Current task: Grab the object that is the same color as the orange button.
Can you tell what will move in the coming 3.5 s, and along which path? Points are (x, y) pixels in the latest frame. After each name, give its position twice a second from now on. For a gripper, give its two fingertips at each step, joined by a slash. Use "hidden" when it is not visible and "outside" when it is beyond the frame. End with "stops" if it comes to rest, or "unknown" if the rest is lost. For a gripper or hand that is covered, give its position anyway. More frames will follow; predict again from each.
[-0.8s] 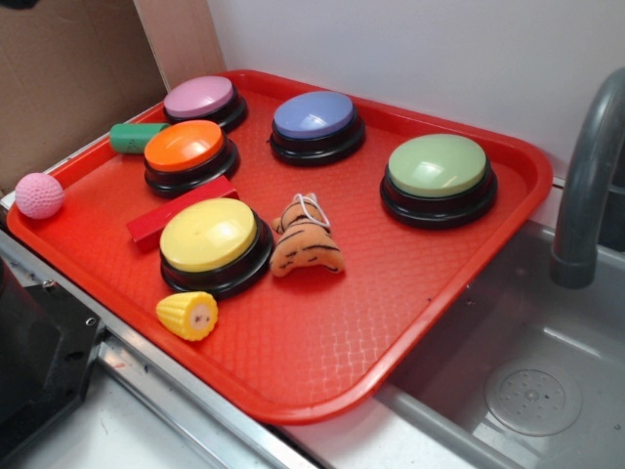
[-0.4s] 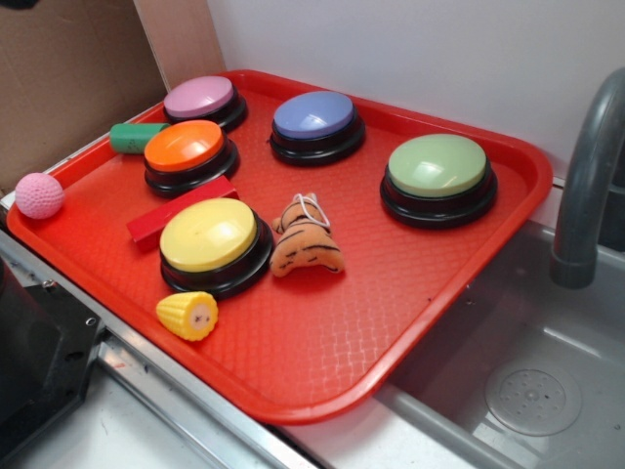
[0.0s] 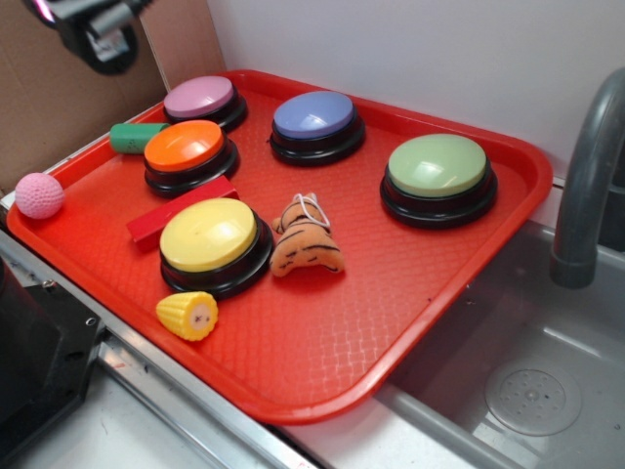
orange plush tiger: (306, 239) (306, 239) (305, 239) (305, 238) (315, 234) (319, 229) (306, 201) (287, 138)
robot's right gripper: (69, 23)/(111, 54) (199, 93)/(236, 146) (264, 153)/(301, 212) (283, 206)/(308, 267) (315, 229)/(335, 285) (320, 235)/(339, 274) (302, 215)/(326, 240) (281, 133)/(311, 146)

